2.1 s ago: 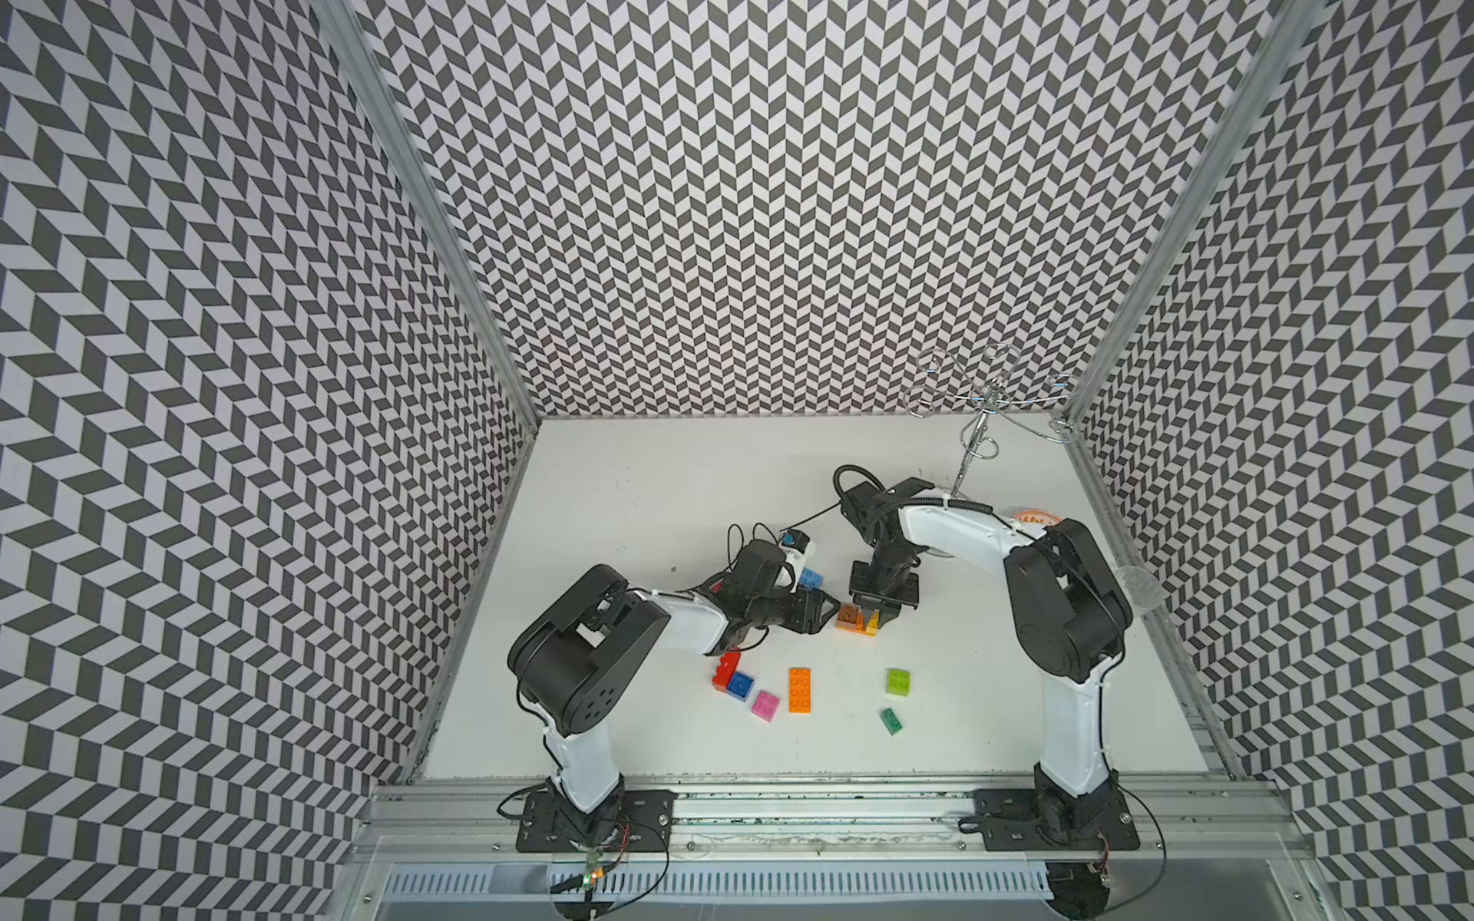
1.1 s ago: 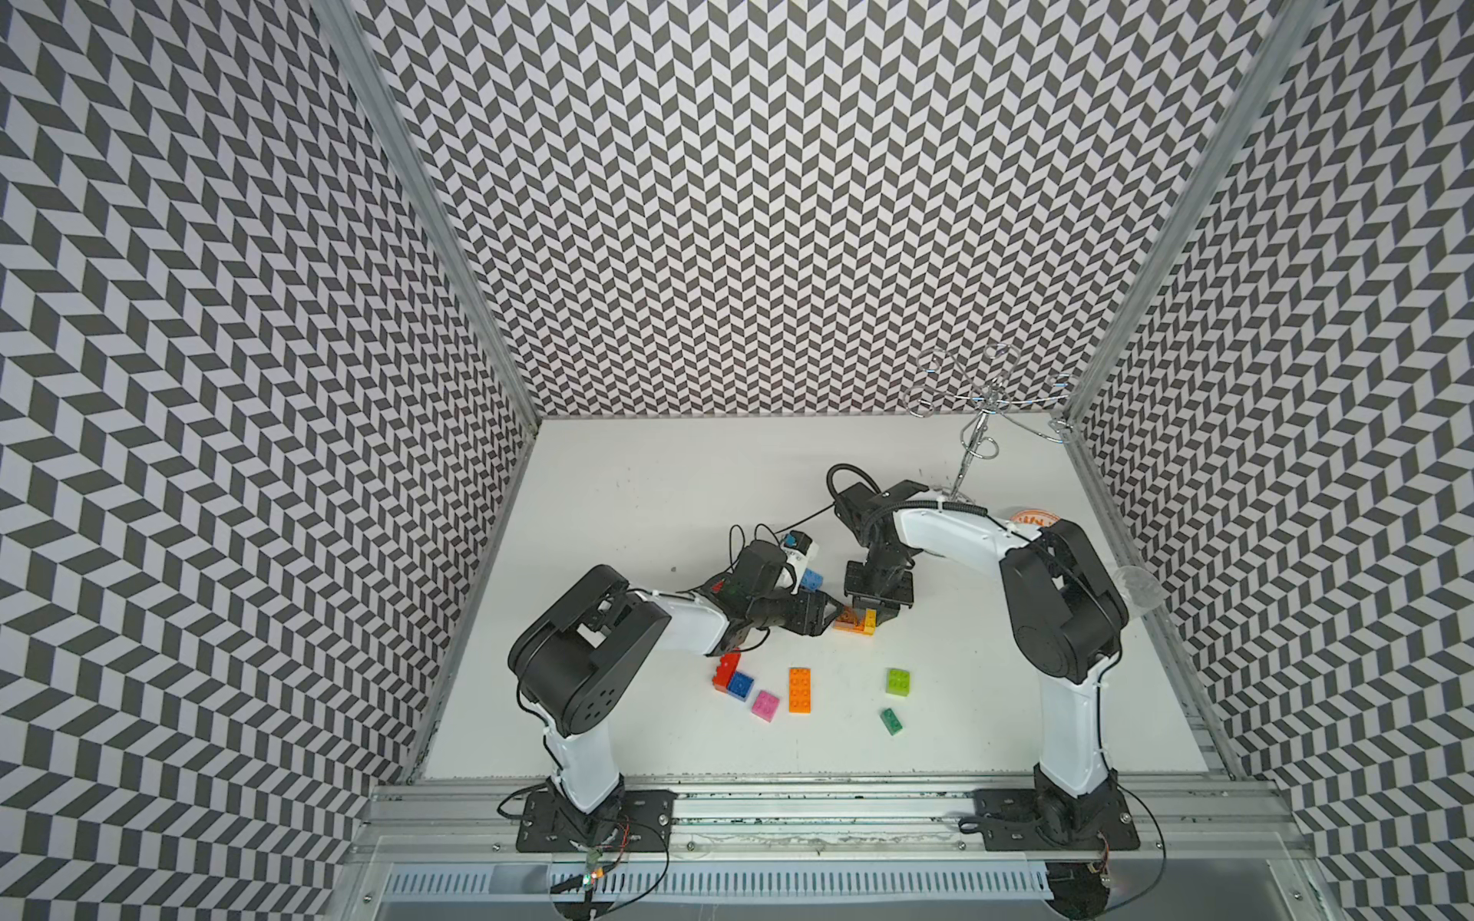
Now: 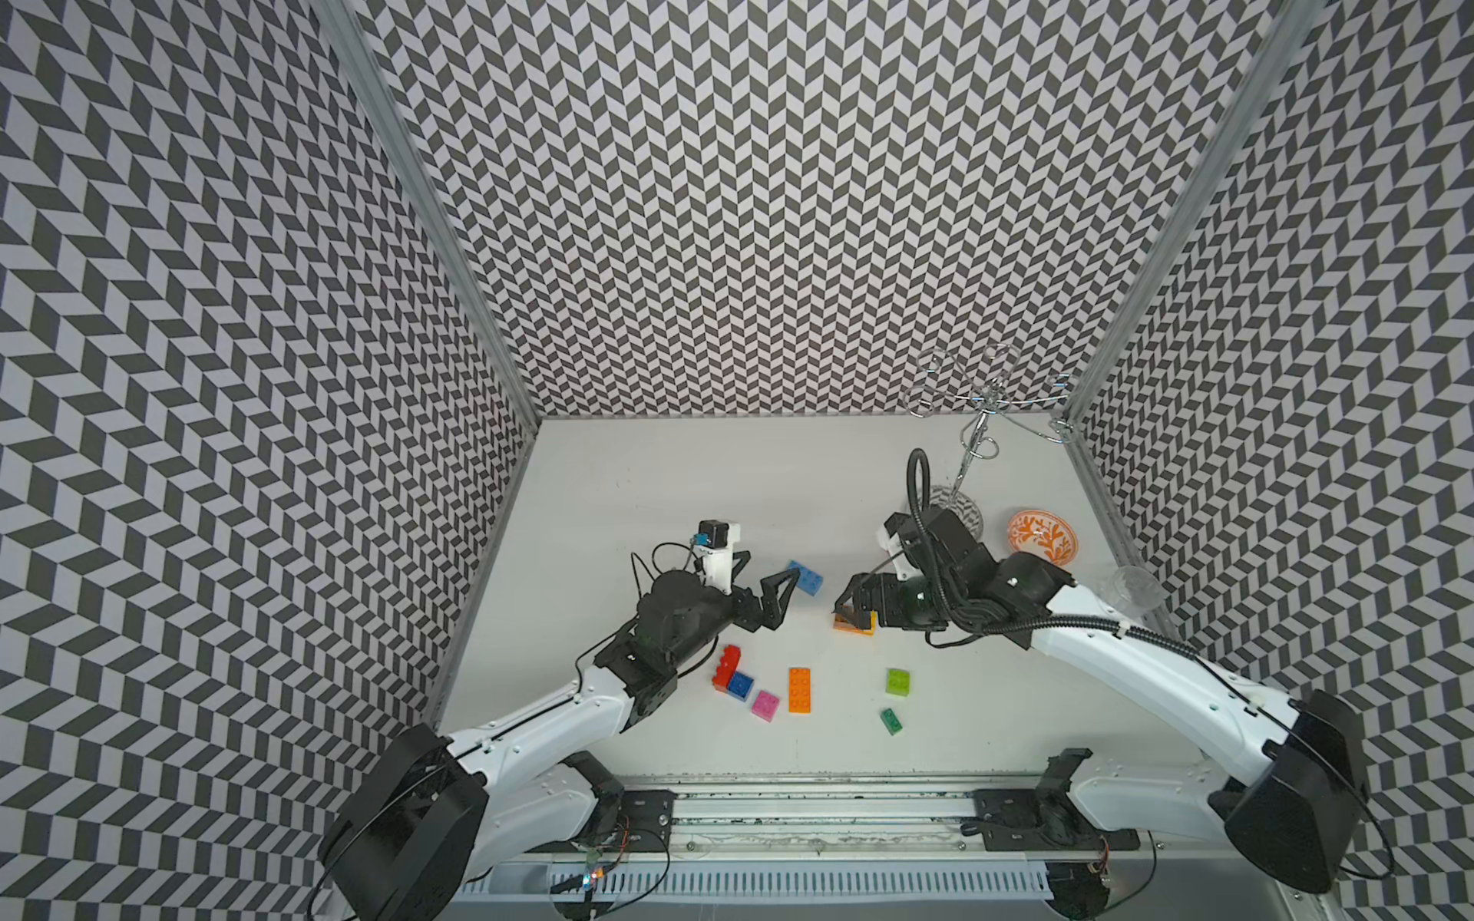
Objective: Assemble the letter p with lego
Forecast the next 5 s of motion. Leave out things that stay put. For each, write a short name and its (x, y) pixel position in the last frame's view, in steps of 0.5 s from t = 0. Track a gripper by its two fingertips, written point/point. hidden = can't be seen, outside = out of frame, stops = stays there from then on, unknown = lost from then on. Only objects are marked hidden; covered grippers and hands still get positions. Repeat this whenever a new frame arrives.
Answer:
left gripper: (799, 569)/(778, 622) (767, 557)/(755, 615) (748, 557)/(742, 606) (732, 549)/(721, 593) (736, 550)/(721, 594) (739, 552)/(721, 598) (743, 556)/(741, 577) (761, 569)/(766, 582) (771, 573)/(775, 587) stops
right gripper: (836, 608)/(861, 629) (834, 629)/(859, 661) (795, 585)/(813, 615) (795, 575)/(809, 601) (800, 571)/(810, 595) (807, 567)/(805, 586) (802, 583)/(802, 596) (801, 589)/(803, 601) (801, 589)/(804, 599) (805, 593)/(806, 603) (798, 602)/(800, 611)

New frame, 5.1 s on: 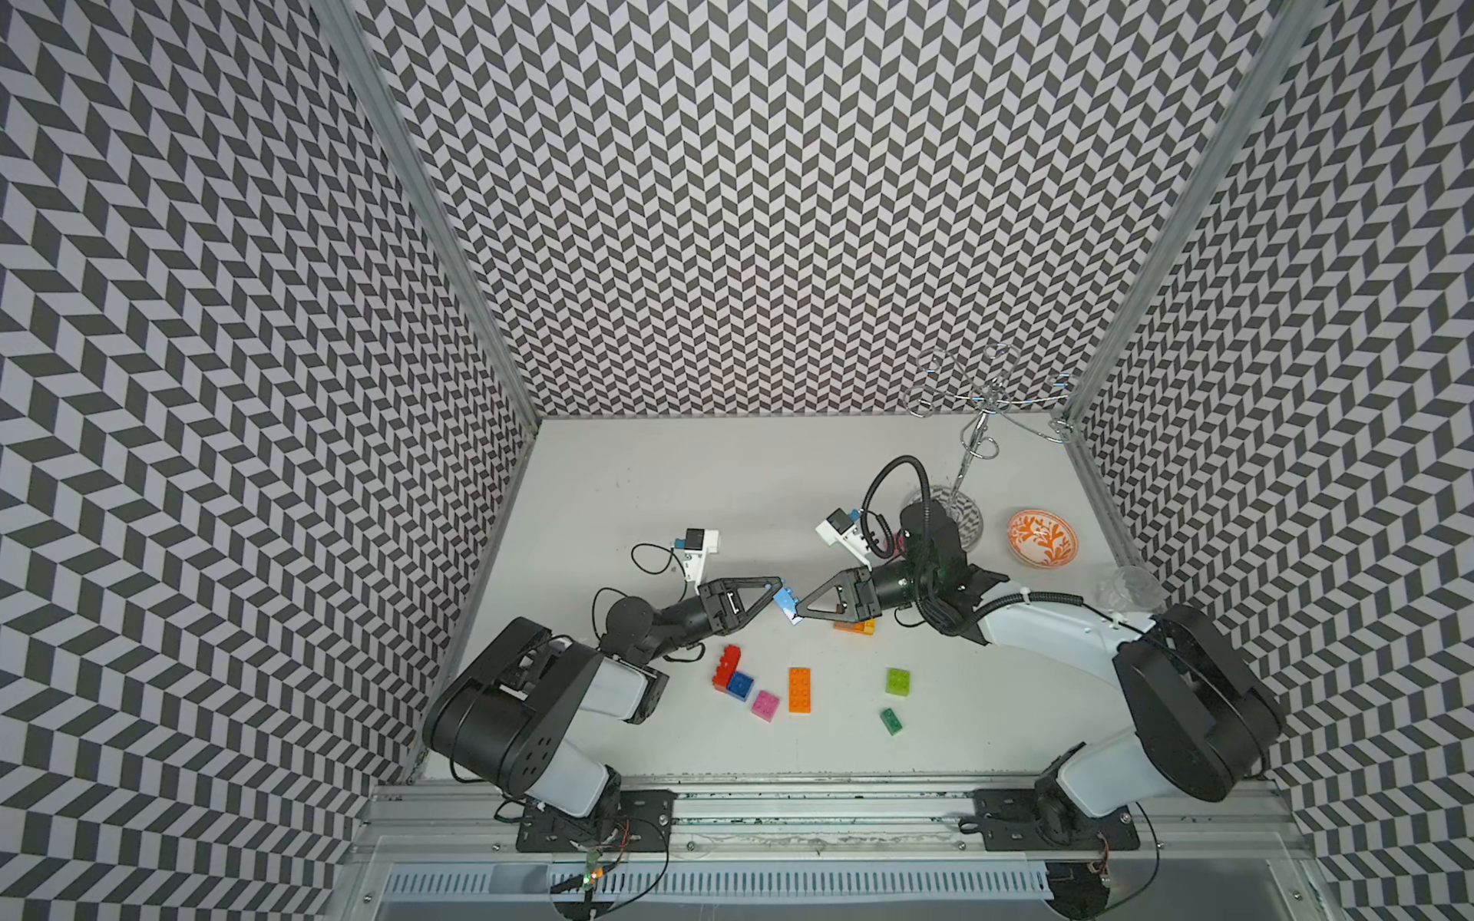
long light blue brick: (785, 601) (785, 599) (782, 605) (778, 611) (774, 617) hidden hidden hidden hidden (850, 594) (852, 604)
left gripper: (778, 578)/(781, 587) (781, 576)/(781, 585) (762, 559)/(764, 576) (742, 542)/(747, 566) (723, 525)/(730, 557) (692, 540)/(701, 588) (692, 545)/(699, 596) (698, 546)/(703, 598) (704, 547)/(707, 600) stops
right gripper: (797, 603)/(799, 612) (797, 603)/(801, 610) (785, 601)/(795, 615) (772, 599)/(789, 619) (760, 596)/(783, 624) (754, 617)/(777, 637) (760, 618)/(782, 638) (787, 599)/(806, 620) (823, 591)/(829, 611) (854, 587)/(845, 606) (861, 595)/(853, 616)

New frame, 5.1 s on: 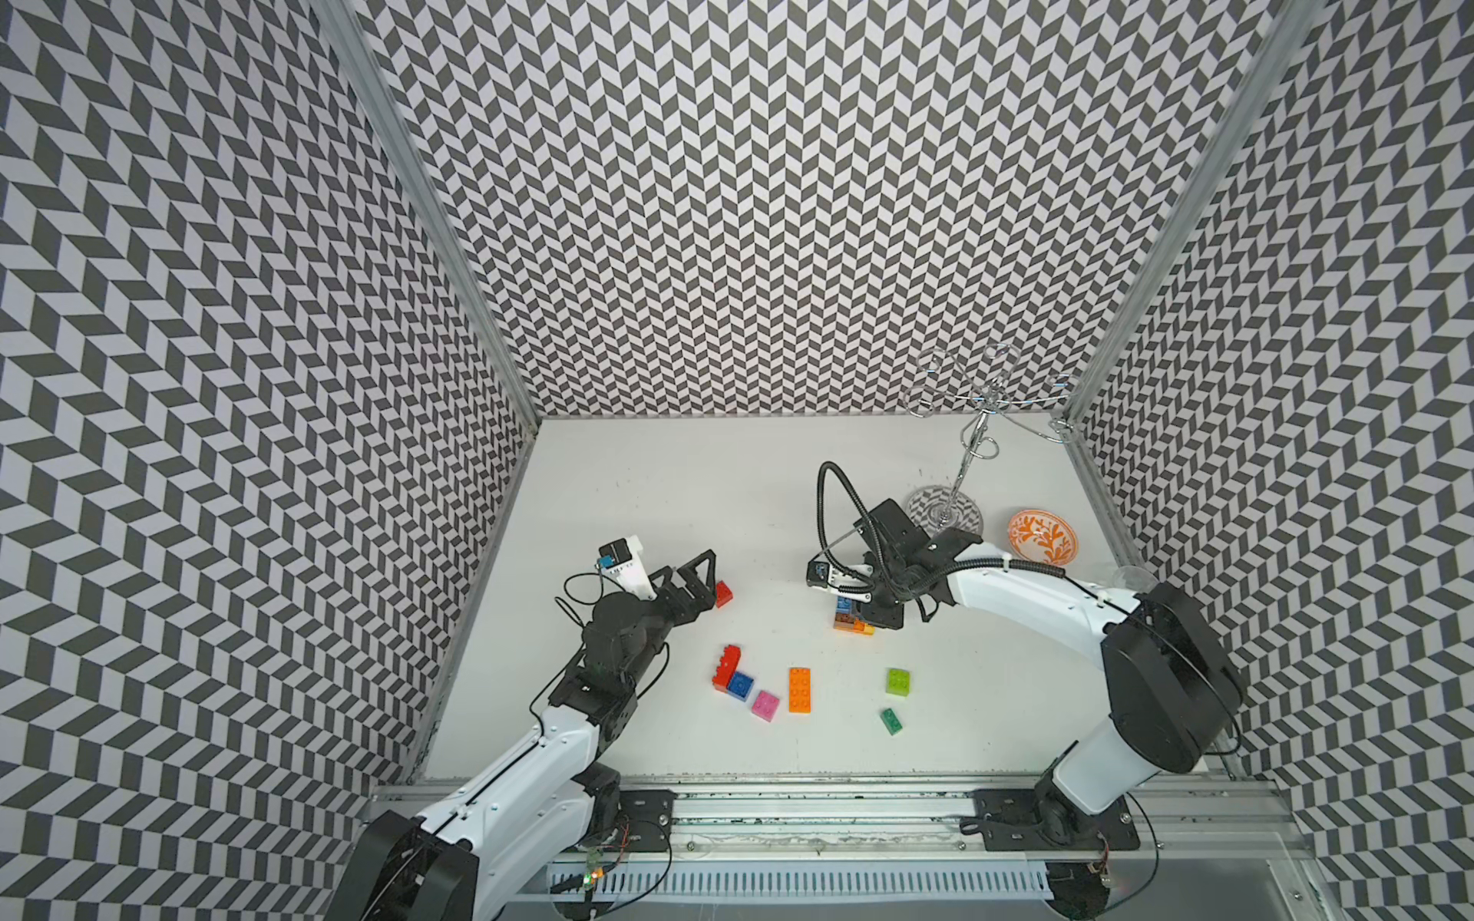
left gripper: (712, 550)/(714, 601) (712, 550)/(715, 601) (714, 550)/(716, 601) (715, 552)/(716, 601) (716, 553)/(716, 601) (716, 553)/(716, 601) (716, 552)/(716, 601) (713, 546)/(713, 602) (725, 550)/(723, 604) (735, 545)/(738, 590) (736, 548)/(745, 581)
right gripper: (861, 596)/(854, 617) (866, 601)/(859, 622) (866, 601)/(859, 622) (863, 598)/(856, 619) (861, 598)/(854, 619) (861, 602)/(853, 622) (862, 603)/(860, 625) (844, 597)/(881, 627) (879, 563)/(902, 604) (868, 605)/(896, 639) (850, 616)/(882, 642)

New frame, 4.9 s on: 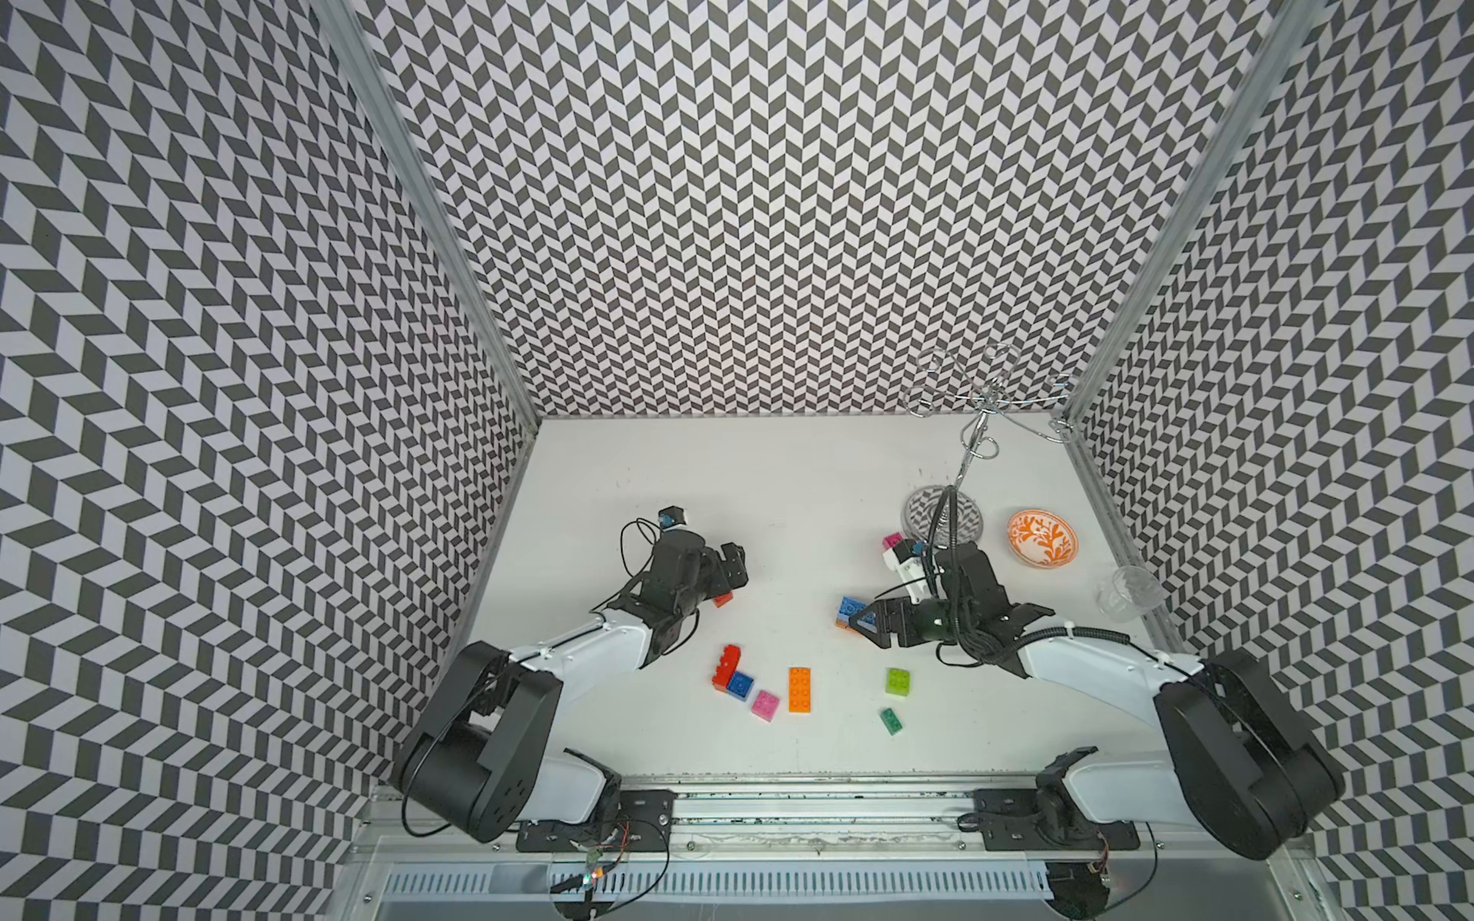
small square red brick: (721, 594) (721, 594) hidden hidden (778, 568) (814, 567) (814, 609) (810, 622) (808, 623) (807, 607) (811, 580)
left gripper: (737, 543)/(746, 580) (725, 576)/(741, 584) (706, 605)/(738, 592) (729, 594)/(749, 582) (777, 572)/(787, 559) (816, 568)/(823, 555) (817, 613)/(826, 595) (813, 627)/(824, 608) (811, 629)/(821, 609) (801, 614)/(807, 590) (758, 567)/(758, 580)
right gripper: (850, 619)/(882, 645) (855, 593)/(884, 629) (869, 579)/(893, 621) (867, 586)/(899, 631) (865, 587)/(894, 633) (876, 570)/(865, 610) (860, 575)/(851, 630) (825, 586)/(815, 635) (808, 602)/(802, 634) (800, 596)/(797, 617) (812, 571)/(803, 593)

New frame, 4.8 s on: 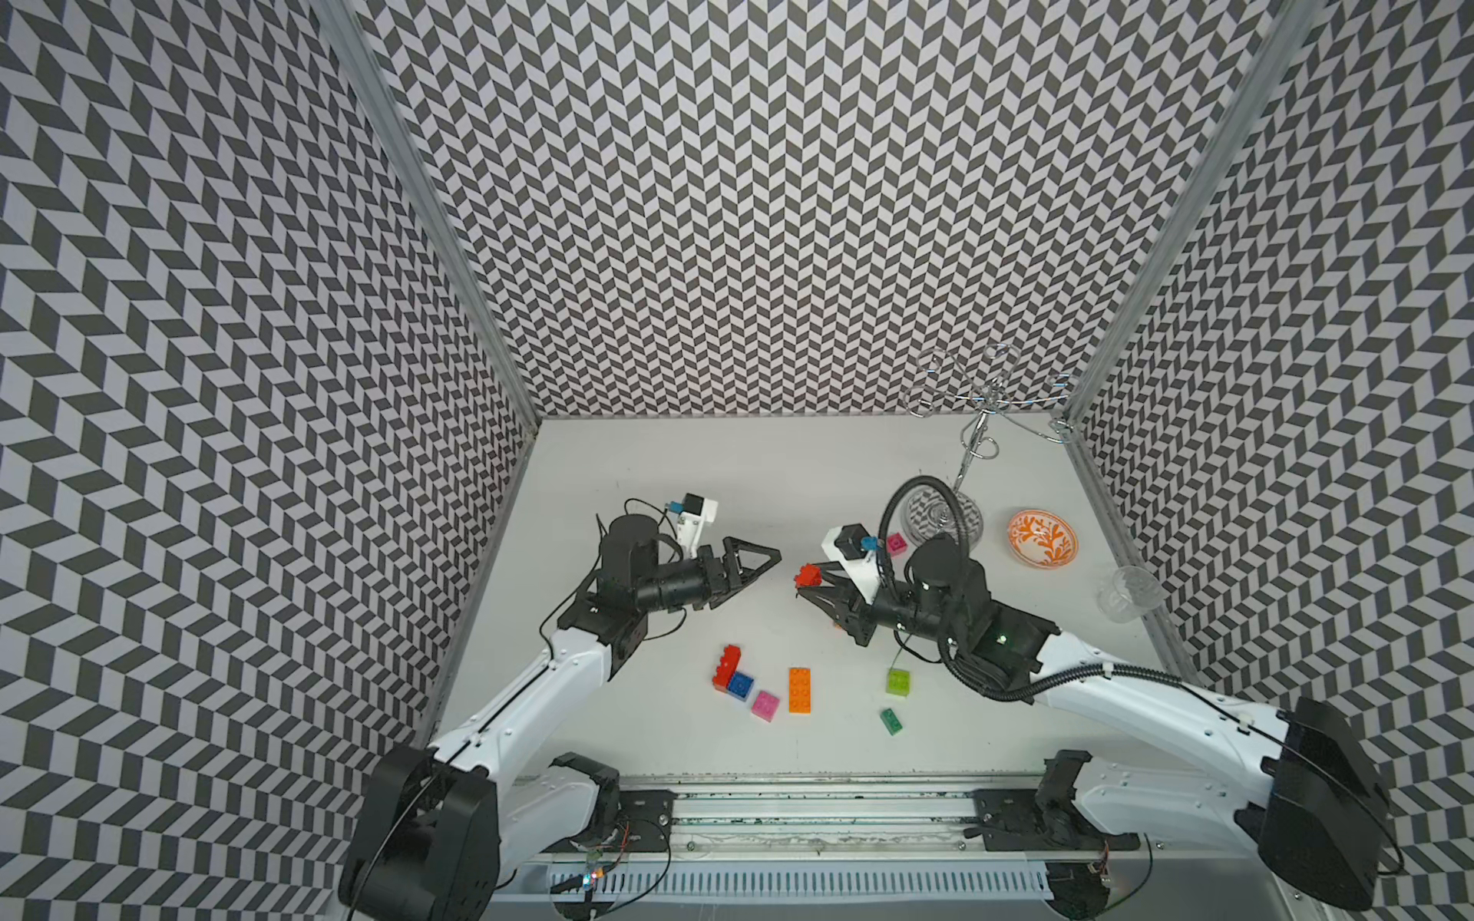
left gripper: (774, 564)/(781, 550) (735, 571)/(723, 624) stops
right gripper: (808, 566)/(797, 589) (818, 578)/(813, 599) (833, 597)/(853, 612) (836, 597)/(861, 611) (834, 592)/(860, 606) (830, 585)/(855, 600) (828, 583)/(854, 599) (831, 585)/(857, 599) stops

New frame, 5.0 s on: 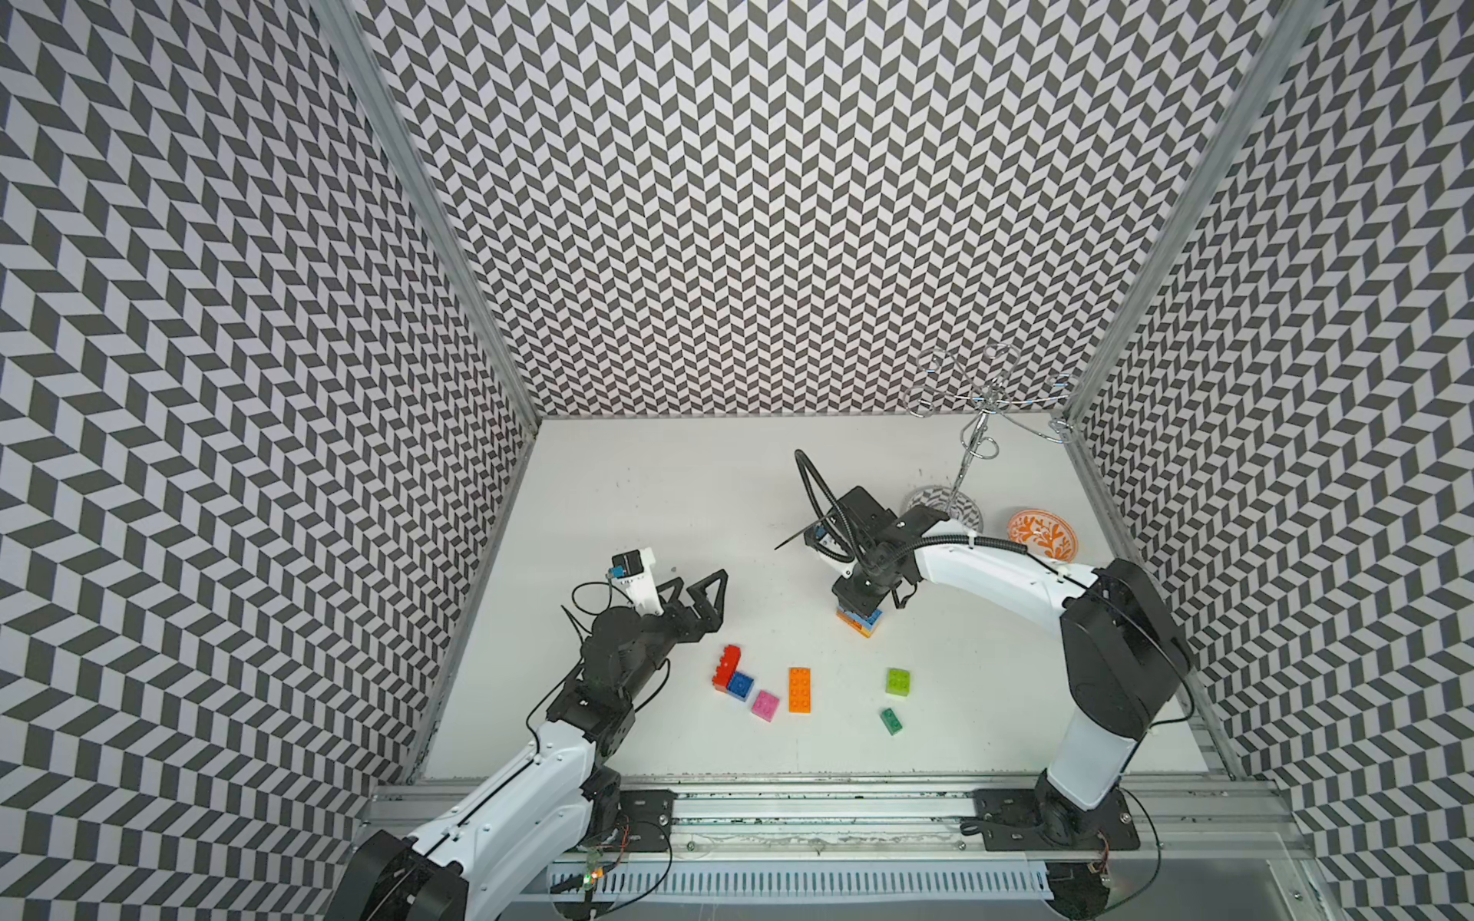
small square dark blue brick: (739, 684) (739, 684) (739, 684) (739, 684) (739, 684) (739, 684) hidden hidden (820, 580) hidden hidden
left gripper: (726, 571)/(719, 624) (726, 571)/(719, 624) (728, 568)/(720, 623) (741, 583)/(731, 634) (712, 579)/(706, 625) (685, 579)/(679, 619) (680, 578)/(675, 619) (705, 586)/(693, 630) (736, 594)/(716, 641) (745, 596)/(725, 641) (748, 596)/(727, 638)
right gripper: (838, 594)/(861, 608) (832, 602)/(860, 624) (839, 575)/(867, 610) (851, 578)/(883, 624) (803, 646)/(846, 682) (747, 667)/(767, 701) (730, 673)/(747, 700) (762, 629)/(777, 650) (815, 574)/(829, 592) (841, 579)/(861, 595) (841, 588)/(862, 604)

